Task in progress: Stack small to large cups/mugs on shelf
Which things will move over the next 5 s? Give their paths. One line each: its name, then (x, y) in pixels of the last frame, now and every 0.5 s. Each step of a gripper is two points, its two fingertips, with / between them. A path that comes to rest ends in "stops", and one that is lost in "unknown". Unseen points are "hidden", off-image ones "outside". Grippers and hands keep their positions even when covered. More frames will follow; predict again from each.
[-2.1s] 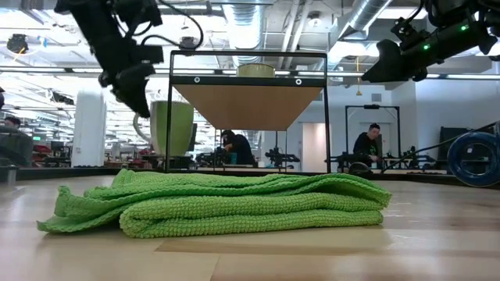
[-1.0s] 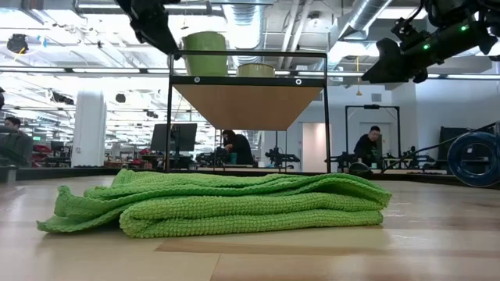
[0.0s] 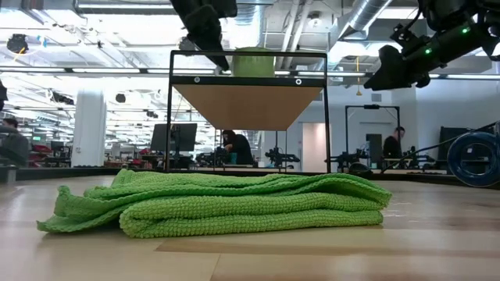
green mug: (250, 71) (252, 67) (255, 74) (259, 75) (262, 76) (262, 76) (260, 76) (258, 76) (256, 76) stops
robot's left gripper: (227, 69)/(227, 68) (231, 68)/(230, 67) (234, 77)/(234, 76) (230, 81)/(228, 80) (231, 81)/(229, 79) (231, 80)/(231, 79) (229, 81)/(228, 80) (227, 78)/(227, 77) stops

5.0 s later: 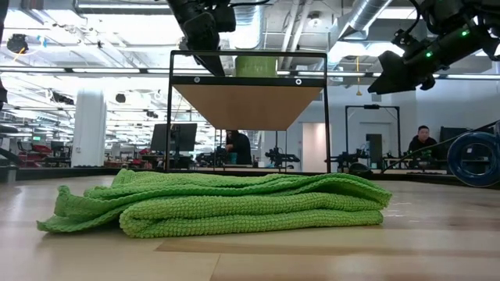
robot's left gripper: (223, 79)/(223, 77) (217, 65)/(217, 63) (205, 27)/(205, 24) (175, 12)/(175, 10) (158, 32)/(158, 30) (156, 51)/(156, 50) stops
robot's right gripper: (368, 91)/(377, 93) (368, 91)/(377, 93) (369, 93)/(378, 94) (369, 92)/(378, 94) (360, 68)/(364, 74) (386, 54)/(393, 71) (424, 69)/(440, 85) outside outside outside outside

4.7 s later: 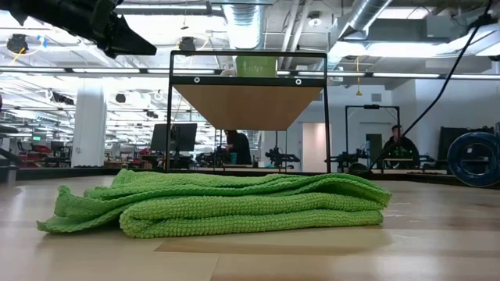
large blue mug with tan base: (486, 158) (486, 158) (486, 158) (484, 157) (477, 155) (468, 151) (446, 151) (407, 153) (386, 140) (380, 117) (363, 93)
robot's left gripper: (156, 52)/(156, 50) (155, 53)/(156, 51) (155, 53)/(156, 51) (154, 56)/(154, 55) (154, 56)/(154, 55) (154, 57)/(154, 55) (154, 57)/(154, 55) (153, 60)/(153, 58) (150, 65)/(150, 63) stops
robot's right gripper: outside outside outside outside outside outside (475, 127)/(477, 127) (424, 131)/(425, 131) (398, 134)/(398, 134) (393, 107)/(393, 107) (378, 76)/(379, 76)

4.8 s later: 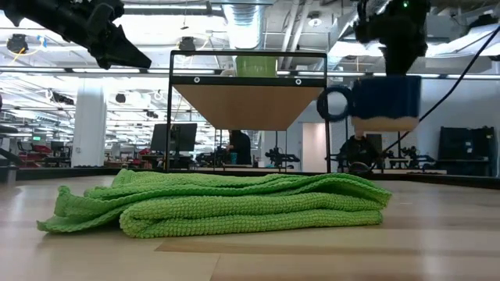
large blue mug with tan base: (377, 104) (342, 77) (306, 55) (270, 55) (261, 55) (254, 55) (252, 57) stops
robot's left gripper: (150, 65)/(151, 63) (150, 65)/(151, 63) (150, 66)/(150, 64) (147, 71)/(147, 69) (145, 74)/(146, 72) (145, 74)/(145, 72) (145, 74)/(145, 72) (145, 74)/(145, 72) (145, 74)/(145, 72) (152, 61)/(152, 59) (155, 54)/(155, 52)
robot's right gripper: (389, 90)/(389, 91) (361, 58)/(362, 58) (320, 53)/(321, 53) (285, 59)/(286, 60) (275, 59)/(276, 60) (272, 60)/(273, 61) (270, 64)/(271, 65) (270, 65)/(273, 68) (272, 41)/(274, 45) outside outside

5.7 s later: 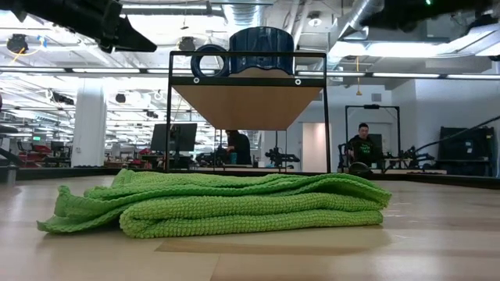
robot's left gripper: (155, 49)/(156, 48) (146, 56)/(148, 55) (131, 63)/(133, 63) (133, 74)/(135, 74) (135, 85)/(136, 85) stops
robot's right gripper: (360, 23)/(361, 23) (383, 46)/(385, 47) (392, 58)/(394, 59) (390, 69)/(392, 69) (388, 75)/(390, 75) (387, 93)/(389, 93) (387, 97)/(389, 97) stops

